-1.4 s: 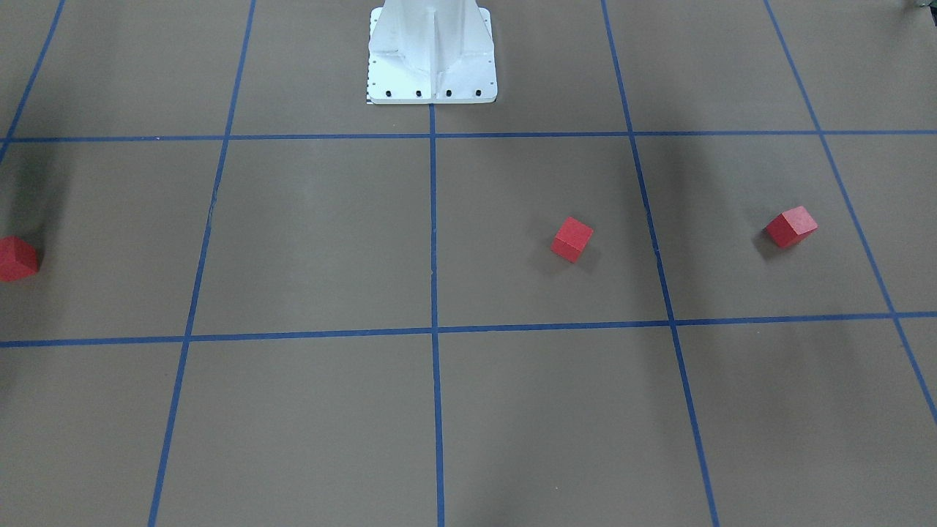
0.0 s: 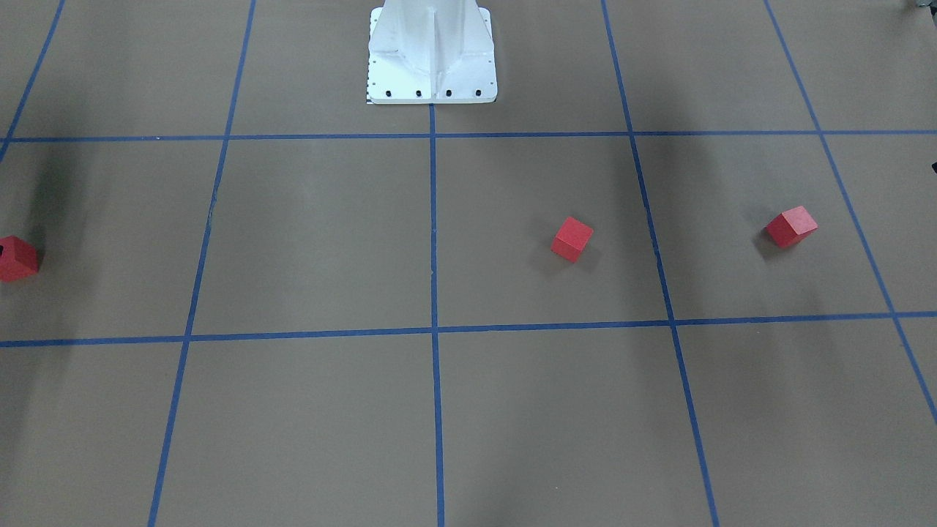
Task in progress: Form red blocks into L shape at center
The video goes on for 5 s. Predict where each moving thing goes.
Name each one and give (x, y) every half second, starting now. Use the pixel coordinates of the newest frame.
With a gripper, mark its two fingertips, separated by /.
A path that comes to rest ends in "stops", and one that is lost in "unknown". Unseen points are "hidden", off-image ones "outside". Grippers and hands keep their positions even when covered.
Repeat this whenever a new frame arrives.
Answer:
red block: (16, 259) (16, 259) (16, 259) (26, 260) (62, 262) (97, 264) (185, 257) (311, 242) (423, 230) stops
robot's left gripper: outside outside/(933, 170) outside/(931, 170) outside/(930, 170) outside/(930, 170) outside/(924, 166) outside/(897, 167) (851, 178)/(816, 179) (830, 185)/(794, 188) (784, 200)/(748, 209) (726, 210)/(688, 223)
robot's right gripper: outside (8, 250)/outside (18, 249)/outside (38, 248)/outside (38, 253)/(6, 265) (106, 259)/(73, 269) (287, 250)/(256, 253) (411, 221)/(381, 221) (441, 231)/(412, 230) stops

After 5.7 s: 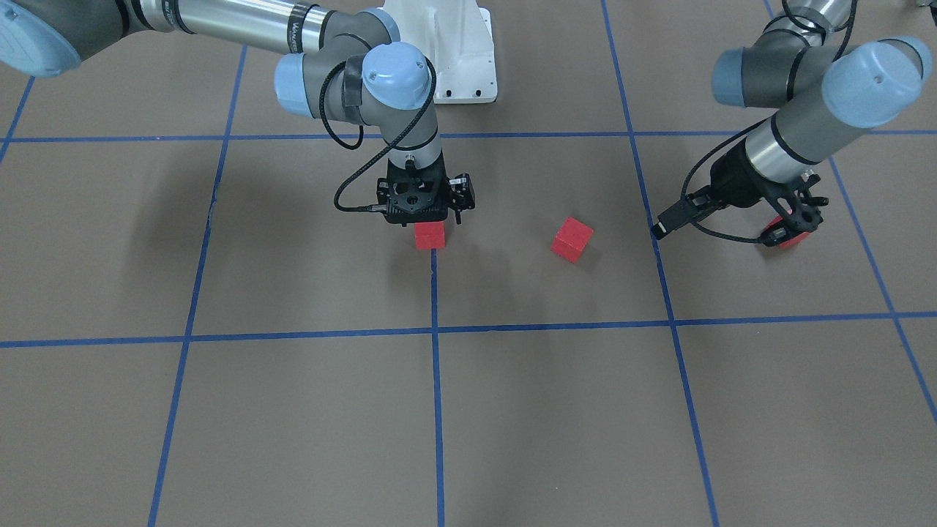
red block: (572, 239) (572, 239) (572, 239) (571, 239) (555, 239) (533, 240) (510, 240) (483, 246) (455, 251) (436, 254) (435, 253)
robot's left gripper: (693, 219)/(655, 235) (638, 211)/(607, 237) (610, 220)/(579, 249) (600, 225)/(569, 254) (593, 231)/(563, 259) (577, 239)/(559, 255) (525, 244)/(499, 251) (475, 270)/(445, 273) (453, 271)/(423, 271) stops
robot's right gripper: (458, 224)/(408, 227) (401, 224)/(348, 227) (379, 226)/(326, 230) (374, 229)/(321, 232) (373, 230)/(320, 233) (371, 231)/(319, 233) (354, 237)/(302, 238) (319, 251)/(266, 252) (308, 255)/(254, 256) stops

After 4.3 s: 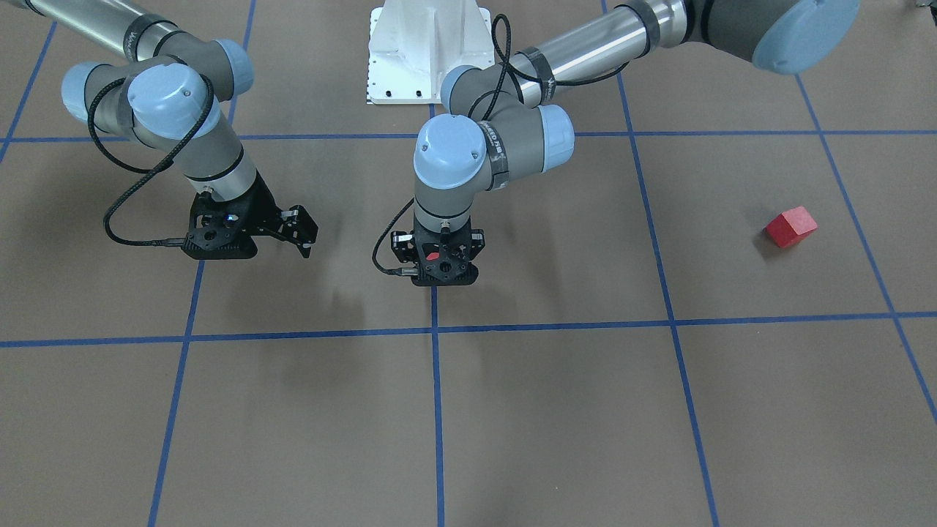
robot's left gripper: (448, 268)/(419, 269) (448, 267)/(418, 268) (446, 263)/(417, 264) (447, 262)/(418, 263) (448, 261)/(418, 262) (457, 256)/(405, 257) (521, 226)/(468, 227) (680, 212)/(633, 218) (800, 222)/(755, 228) (840, 224)/(798, 236) (838, 225)/(799, 241)

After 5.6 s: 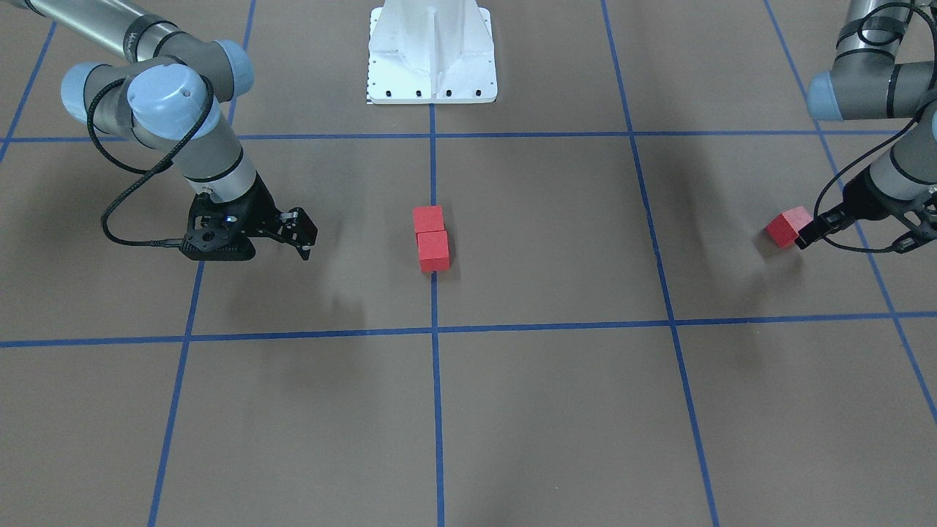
red block: (791, 227) (790, 227) (789, 227) (781, 228) (772, 228) (699, 229) (621, 230) (542, 231) (517, 236) (495, 241) (476, 245)
robot's left gripper: (837, 228)/(799, 245) (828, 230)/(789, 245) (819, 231)/(782, 245) (811, 232)/(782, 243) (788, 231)/(768, 238) (751, 236)/(728, 246) (659, 221)/(643, 241) (551, 226)/(543, 251) (507, 228)/(507, 254) (486, 224)/(489, 250) (481, 235)/(486, 261)

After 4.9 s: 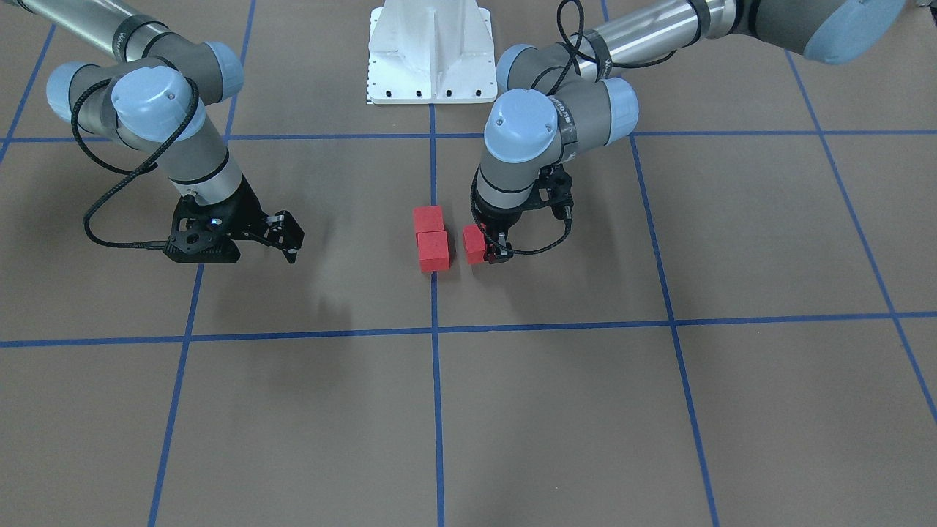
robot's left gripper: (483, 233)/(488, 258) (475, 242)/(481, 268) (473, 242)/(479, 268) (468, 237)/(473, 263) (466, 236)/(471, 261) (466, 236)/(471, 261) (464, 226)/(473, 266) (467, 215)/(476, 260) (479, 210)/(489, 254) (480, 207)/(489, 251) (475, 201)/(483, 244)

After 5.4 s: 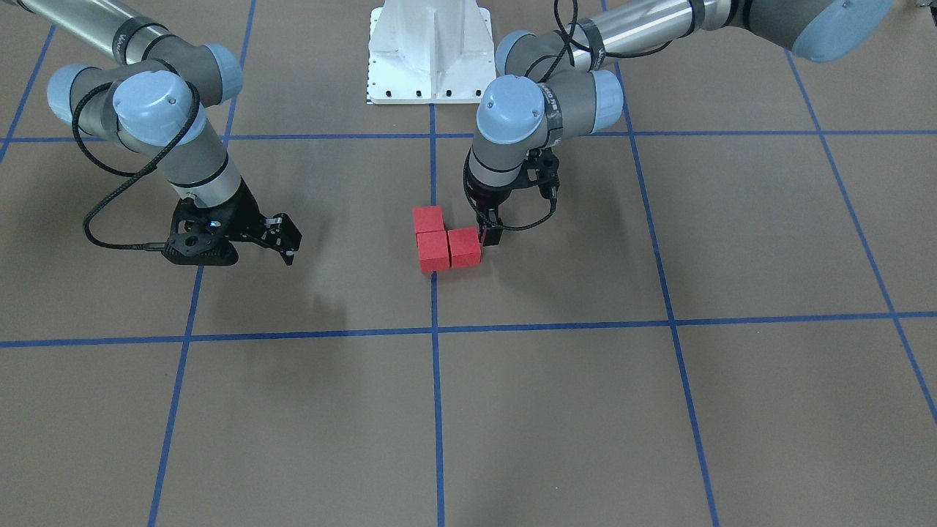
robot's left gripper: (474, 198)/(481, 241) (472, 197)/(480, 240) (471, 197)/(479, 240) (472, 197)/(479, 240) (472, 197)/(479, 240) (472, 197)/(478, 240) (477, 196)/(484, 239) (535, 176)/(533, 218) (659, 170)/(639, 205) (805, 184)/(771, 208) outside/(892, 213)
robot's right gripper: (289, 264)/(236, 263) (290, 264)/(236, 263) (290, 264)/(236, 263) (290, 264)/(236, 263) (290, 264)/(236, 263) (290, 264)/(236, 263) (289, 264)/(235, 263) (258, 271)/(202, 271) (145, 280)/(84, 283) (12, 272)/outside outside

